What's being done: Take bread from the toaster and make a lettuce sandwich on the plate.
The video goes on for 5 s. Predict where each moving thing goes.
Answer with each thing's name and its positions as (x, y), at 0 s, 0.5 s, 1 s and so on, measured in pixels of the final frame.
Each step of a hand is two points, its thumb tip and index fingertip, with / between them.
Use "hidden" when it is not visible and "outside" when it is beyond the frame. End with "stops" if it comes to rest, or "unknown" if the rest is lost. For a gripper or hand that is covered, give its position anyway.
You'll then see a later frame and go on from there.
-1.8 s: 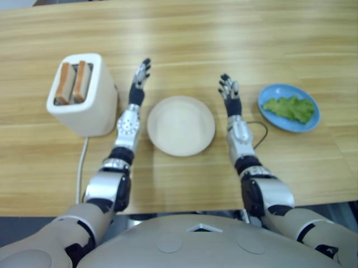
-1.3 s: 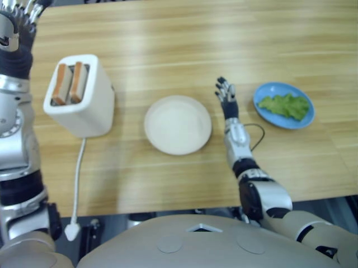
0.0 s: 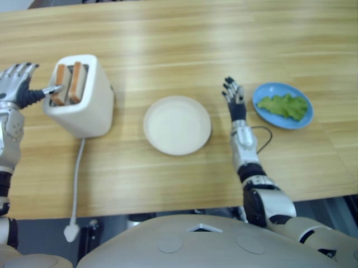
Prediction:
bread slice: (65, 88) (66, 89) (67, 89) (68, 89) (64, 79) (71, 72) (114, 93) (156, 114) (182, 127) (184, 121) (184, 124)
left robot hand: (63, 88)/(37, 65) (64, 88)/(44, 70) (65, 89)/(50, 74) (68, 89)/(56, 77) (59, 78)/(48, 69) (59, 67)/(51, 61) (106, 83)/(101, 77) (153, 99)/(150, 93) (182, 108)/(181, 103) (185, 102)/(183, 89) (176, 109)/(178, 85)
right robot hand: (241, 87)/(229, 78) (241, 88)/(230, 79) (242, 90)/(231, 80) (243, 91)/(232, 81) (244, 91)/(233, 82) (246, 91)/(235, 82) (251, 91)/(240, 82) (256, 91)/(245, 82) stops

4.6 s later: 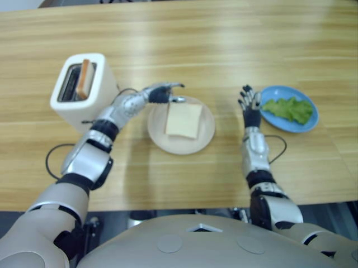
green lettuce leaf: (289, 110) (289, 110) (287, 109) (286, 108) (286, 106) (287, 106) (288, 113) (289, 114) (259, 103) (222, 88) (167, 102)
blue plate: (289, 109) (289, 109) (286, 108) (284, 107) (283, 105) (282, 105) (281, 110) (281, 112) (281, 111) (281, 110) (284, 112)
left robot hand: (185, 100)/(184, 85) (174, 112)/(177, 85) (129, 87)/(139, 65) (127, 87)/(138, 63) (136, 93)/(147, 66) (141, 97)/(150, 70) (141, 99)/(150, 72) (142, 100)/(151, 73) (138, 97)/(146, 71) (132, 93)/(140, 68) (125, 88)/(134, 64)
right robot hand: (258, 93)/(247, 85) (257, 92)/(246, 83) (283, 67)/(296, 40) (282, 82)/(297, 57) (274, 107)/(287, 89) (271, 118)/(284, 103) (284, 114)/(287, 105) (287, 113)/(286, 105) (261, 101)/(258, 93) (228, 87)/(223, 77) (174, 100)/(167, 89)

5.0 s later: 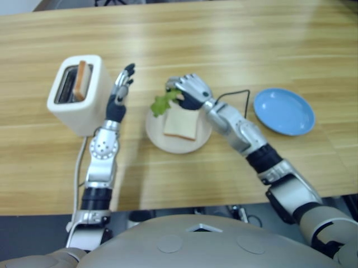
bread slice: (83, 84) (83, 84) (83, 84) (85, 84) (83, 85) (84, 85) (86, 85) (86, 85) (79, 69) (72, 52) (81, 46)
green lettuce leaf: (167, 102) (174, 109) (180, 116) (182, 119) stops
left robot hand: (125, 88)/(134, 64) (126, 89)/(135, 66) (127, 91)/(136, 67) (127, 91)/(136, 68) (124, 89)/(133, 64) (107, 69)/(94, 33) (93, 88)/(69, 67) (94, 88)/(70, 69) (81, 70)/(61, 52) (69, 53)/(52, 35) (73, 44)/(60, 28)
right robot hand: (174, 100)/(167, 89) (181, 107)/(175, 95) (188, 115)/(184, 102) (200, 128)/(196, 105) (235, 128)/(235, 100) (228, 122)/(230, 94) (226, 126)/(228, 99) (225, 128)/(228, 102) (226, 128)/(229, 102) (226, 128)/(229, 102) (230, 125)/(234, 98)

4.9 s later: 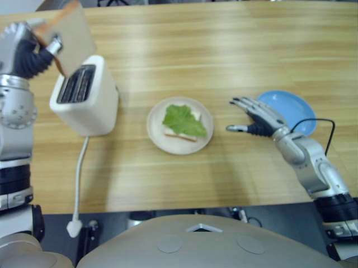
bread slice: (181, 123) (181, 123) (182, 123) (185, 125) stops
bread slice: (67, 39) (137, 75) (184, 106) (189, 116) (188, 116) (189, 118) stops
green lettuce leaf: (182, 120) (182, 120) (183, 120) (187, 122) (188, 124) stops
blue plate: (286, 113) (285, 113) (286, 114) (290, 116) (292, 117) (294, 118) (293, 118) stops
left robot hand: (59, 39)/(45, 22) (128, 66)/(122, 52) (177, 91)/(175, 80) (185, 101)/(183, 93) (183, 101)/(179, 92) (182, 106)/(178, 99) (183, 99)/(178, 89) (183, 90)/(179, 74) (184, 80)/(180, 60) (165, 102)/(166, 86) (147, 124)/(151, 113)
right robot hand: (227, 128)/(230, 102) (243, 110)/(252, 83) (253, 98)/(267, 69) (252, 97)/(265, 69) (249, 100)/(261, 72) (214, 133)/(215, 103) (200, 144)/(196, 115) (192, 149)/(187, 121) (184, 153)/(177, 126) (204, 155)/(197, 134) (225, 157)/(218, 143)

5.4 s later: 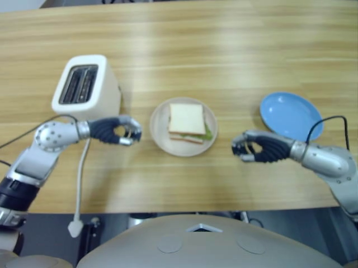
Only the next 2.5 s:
bread slice: (186, 126) (184, 119) (182, 111) (185, 97) stops
bread slice: (186, 119) (185, 112) (182, 103) (184, 88) stops
green lettuce leaf: (190, 125) (188, 117) (186, 108) (187, 94) stops
beige plate: (183, 127) (183, 119) (182, 108) (185, 95) stops
left robot hand: (132, 142)/(139, 135) (145, 147)/(151, 140) (161, 140)/(164, 135) (163, 122)/(166, 116) (135, 80)/(147, 63) (118, 55)/(135, 32)
right robot hand: (241, 158)/(234, 149) (224, 154)/(218, 146) (201, 141)/(196, 135) (202, 111)/(199, 104) (233, 80)/(220, 60) (252, 61)/(233, 33)

